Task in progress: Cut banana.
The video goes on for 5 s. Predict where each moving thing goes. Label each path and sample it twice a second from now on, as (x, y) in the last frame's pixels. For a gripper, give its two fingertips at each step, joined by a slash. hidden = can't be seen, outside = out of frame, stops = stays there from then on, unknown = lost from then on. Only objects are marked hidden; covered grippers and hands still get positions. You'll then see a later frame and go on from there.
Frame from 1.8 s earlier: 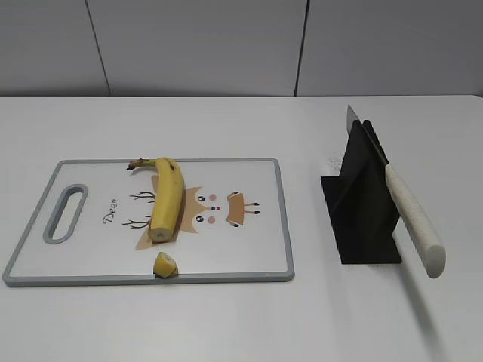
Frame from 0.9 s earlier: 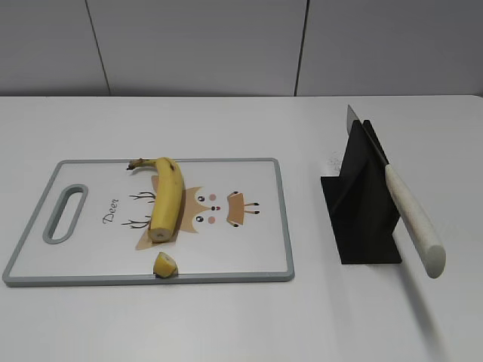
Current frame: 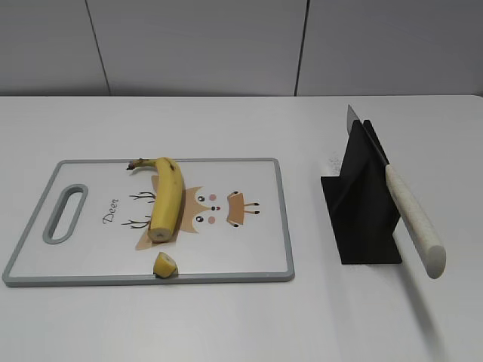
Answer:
robot's right gripper: outside outside outside outside outside (461, 190)/outside (399, 224)/(455, 218) (384, 234)/(432, 234) (389, 245)/(428, 245) (400, 245)/(418, 245) (403, 227)/(421, 228)

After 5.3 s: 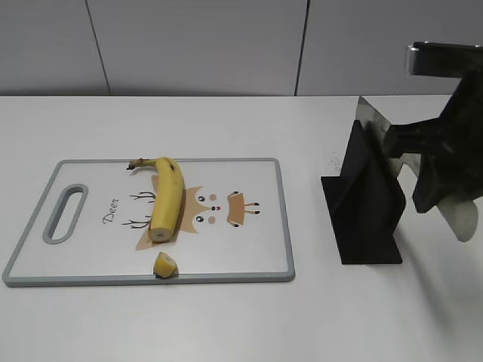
white-handled kitchen knife: (408, 159) (422, 148) (434, 89) (398, 68) (362, 46) (326, 25) (283, 36) (217, 82) (169, 112) (161, 115) (162, 117)
robot's left gripper: outside outside outside outside outside outside outside (27, 39)/(32, 88) (63, 97)/(57, 135) (71, 116)/(65, 145) (64, 130)/(63, 136)
robot's right gripper: (418, 208)/(437, 210) (445, 179)/(465, 181) (458, 127)/(479, 129) (458, 79)/(477, 77) (394, 30)/(409, 26) (372, 54)/(382, 47) (360, 60)/(364, 50) (287, 101)/(286, 91) (254, 115)/(253, 104) (243, 122)/(242, 112) (245, 123)/(244, 113)

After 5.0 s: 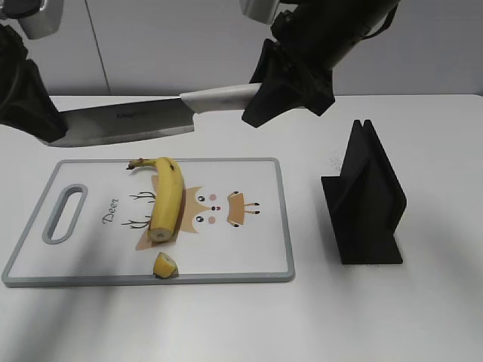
white-handled kitchen knife: (162, 115) (162, 134) (171, 165) (182, 191) (183, 196) (183, 200) stops
robot's left gripper: (66, 128)/(63, 137) (60, 139)/(60, 139) (78, 171)/(78, 171) (86, 203)/(86, 203) (97, 213)/(97, 213) (99, 214)/(99, 214) (102, 217)/(102, 218) (102, 212)/(102, 213) (103, 215)/(103, 216) stops
robot's right gripper: (245, 123)/(244, 113) (252, 143)/(250, 133) (267, 174)/(266, 165) (272, 211)/(271, 201) (271, 204)/(270, 193) (271, 209)/(270, 199) (269, 215)/(269, 204) (269, 213)/(268, 203) (267, 208)/(266, 198) (267, 214)/(267, 204) (264, 212)/(264, 202)

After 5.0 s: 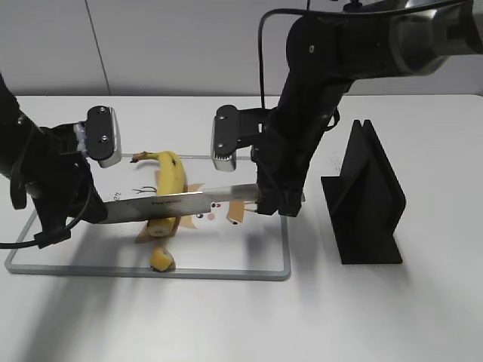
white-handled kitchen knife: (182, 202) (183, 213) (183, 213) (183, 213) (182, 205) (180, 183) (181, 151) (189, 138) (203, 113) (235, 78) (277, 65)
robot's left gripper: (103, 217)/(103, 217) (106, 225)/(106, 226) (107, 222)/(107, 223) (107, 224)/(107, 225) (105, 216)/(105, 217) (98, 199)/(98, 200) (80, 159)/(80, 159) (62, 124)/(62, 136) (49, 64)/(63, 123) outside outside
robot's right gripper: (264, 211)/(264, 201) (262, 224)/(262, 214) (263, 237)/(262, 227) (262, 232)/(262, 222) (261, 214)/(261, 204) (262, 198)/(262, 187) (270, 162)/(270, 150) (276, 140)/(275, 127) (283, 137)/(283, 125) (301, 101)/(307, 90) (313, 101)/(325, 95)

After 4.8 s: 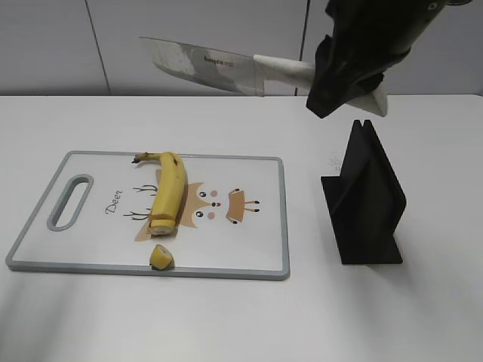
white-handled kitchen knife: (253, 74) (314, 52) (364, 44) (402, 56) (416, 96) (409, 121) (402, 125) (397, 150) (393, 167) (388, 175) (388, 175)
robot's right gripper: (313, 110)/(321, 100) (334, 90)/(349, 87) (378, 85)/(395, 82) (427, 78)/(445, 76) (432, 134)/(449, 133) (411, 165)/(427, 166) (413, 162)/(430, 162) (406, 188)/(422, 189) (403, 213)/(419, 214) (379, 212)/(426, 216) (410, 158)/(466, 150)

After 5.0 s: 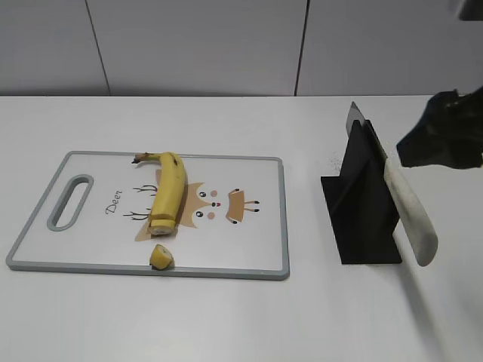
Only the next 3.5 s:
robot's right gripper: (403, 155)/(458, 148) outside outside outside stops

